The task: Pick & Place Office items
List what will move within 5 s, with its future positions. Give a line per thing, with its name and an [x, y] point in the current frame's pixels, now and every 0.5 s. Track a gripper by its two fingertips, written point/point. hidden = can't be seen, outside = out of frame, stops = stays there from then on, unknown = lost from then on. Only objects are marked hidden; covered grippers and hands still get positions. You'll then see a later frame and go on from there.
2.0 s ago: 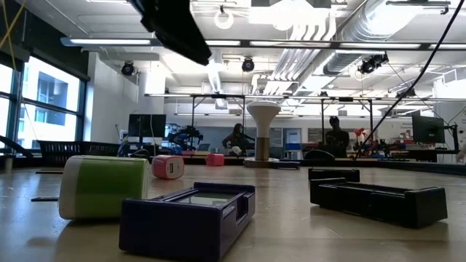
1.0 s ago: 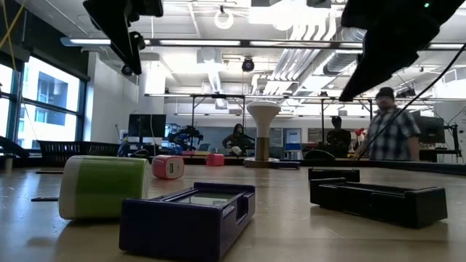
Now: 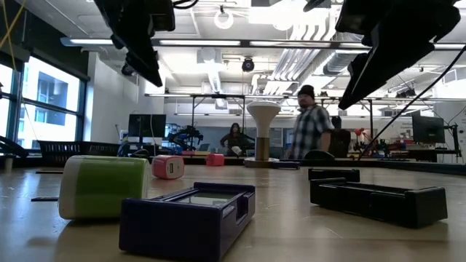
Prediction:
black rectangular plastic case: [333, 176] [333, 176] [333, 176] [332, 176] [331, 176] [325, 157] [297, 122] [268, 64] [251, 46] [249, 49] [248, 55]
robot's left gripper: [160, 86]/[157, 70] [173, 89]/[170, 74] [186, 75]/[181, 56] [181, 64]/[170, 38] [181, 67]/[169, 43] [186, 81]/[176, 60] [195, 73]/[188, 48] [224, 42]/[196, 48] [248, 25]/[226, 50] [252, 34]/[239, 58] [248, 42]/[242, 52]
robot's right gripper: [351, 97]/[340, 110] [363, 163]/[347, 153] [355, 190]/[341, 176] [354, 200]/[344, 192] [350, 199]/[346, 195] [345, 180]/[341, 178] [300, 128]/[298, 129] [270, 64]/[265, 76] [252, 44]/[250, 59] [251, 45]/[248, 60] [251, 54]/[249, 69]

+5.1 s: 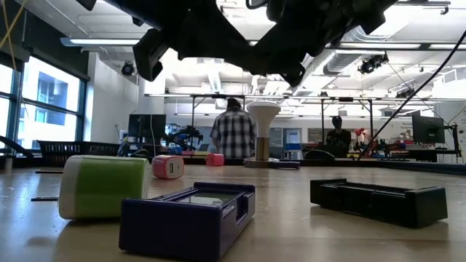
black rectangular plastic case: [248, 57] [246, 57] [222, 65] [149, 55] [109, 89] [92, 108] [93, 120] [93, 132] hidden hidden hidden
robot's left gripper: [246, 45]/[242, 52] [245, 47]/[242, 51] [225, 58]/[224, 60] [151, 49]/[152, 50] [111, 82]/[114, 82] [93, 100]/[97, 101] [91, 120]/[95, 121] [95, 127]/[99, 127] [89, 126]/[96, 127] [105, 115]/[111, 116] [132, 94]/[137, 93]
robot's right gripper: [251, 55]/[249, 70] [247, 57]/[247, 81] [264, 43]/[266, 67] [289, 49]/[297, 65] [297, 67]/[305, 79] [303, 72]/[309, 84] [303, 72]/[309, 84] [304, 73]/[309, 84] [303, 73]/[309, 84] [304, 73]/[309, 84] [305, 86]/[314, 89]

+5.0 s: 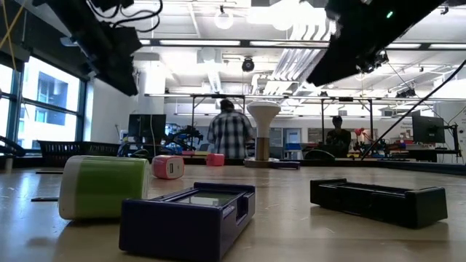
dark purple rectangular plastic case: [285, 165] [285, 165] [285, 165] [285, 165] [285, 165] [285, 165] [287, 156] [288, 147] [277, 119] [253, 69] [250, 54]
robot's left gripper: [132, 94]/[137, 93] [140, 84]/[145, 81] [139, 82]/[144, 75] [141, 79]/[146, 72] [143, 77]/[148, 70] [145, 76]/[150, 67] [145, 75]/[151, 67] [145, 76]/[150, 68] [158, 78]/[156, 74] [208, 49]/[196, 63] [241, 27]/[233, 54]
robot's right gripper: [305, 86]/[314, 89] [292, 127]/[304, 129] [282, 153]/[295, 152] [282, 152]/[296, 153] [284, 153]/[299, 155] [283, 169]/[297, 167] [285, 170]/[293, 170] [284, 170]/[289, 169] [272, 122]/[277, 124] [260, 67]/[260, 78] [259, 54]/[257, 68]

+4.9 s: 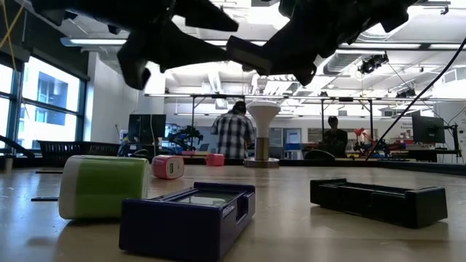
dark purple rectangular plastic case: [250, 55] [250, 52] [250, 52] [226, 70] [169, 92] [124, 86] [109, 106] [95, 126] [95, 138] hidden hidden
robot's left gripper: [238, 29]/[228, 55] [244, 31]/[239, 50] [242, 40]/[240, 46] [223, 65]/[222, 69] [164, 72]/[164, 73] [110, 81]/[113, 82] [80, 103]/[84, 104] [90, 115]/[93, 116] [93, 128]/[96, 130] [92, 128]/[100, 131] [96, 121]/[102, 123]
robot's right gripper: [258, 55]/[257, 69] [259, 52]/[257, 67] [258, 47]/[257, 72] [257, 37]/[259, 67] [268, 46]/[274, 66] [268, 47]/[274, 67] [271, 53]/[276, 71] [278, 62]/[283, 80] stops

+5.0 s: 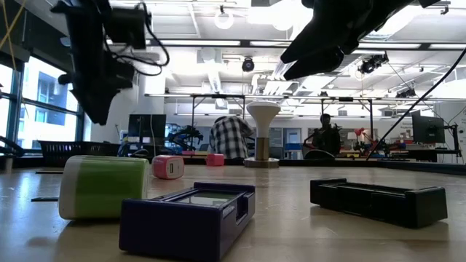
robot's left gripper: [96, 121]/[102, 123] [81, 120]/[82, 119] [61, 123]/[67, 119] [49, 122]/[52, 115] outside outside outside outside outside outside outside

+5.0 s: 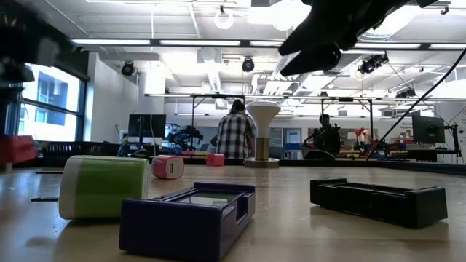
red USB wall charger: [15, 149] [79, 111] [143, 72] [197, 34] [227, 6] [258, 20] [257, 15] [255, 10] [253, 4] [252, 4] [276, 12]
robot's left gripper: outside [110, 97]/[90, 101] [161, 88]/[146, 91] [196, 48]/[191, 44] [232, 19]/[224, 1] [261, 32]/[257, 17] [258, 29]/[254, 15] [260, 19]/[259, 7] [262, 10]/outside [261, 14]/outside [256, 20]/[255, 1]
robot's right gripper: [278, 52]/[280, 74] [271, 32]/[271, 59] [277, 25]/[269, 56] [275, 31]/[266, 52] [269, 15]/[263, 38] outside/[266, 15] outside/[256, 2] outside/[255, 2] outside outside [264, 0]/[261, 16]

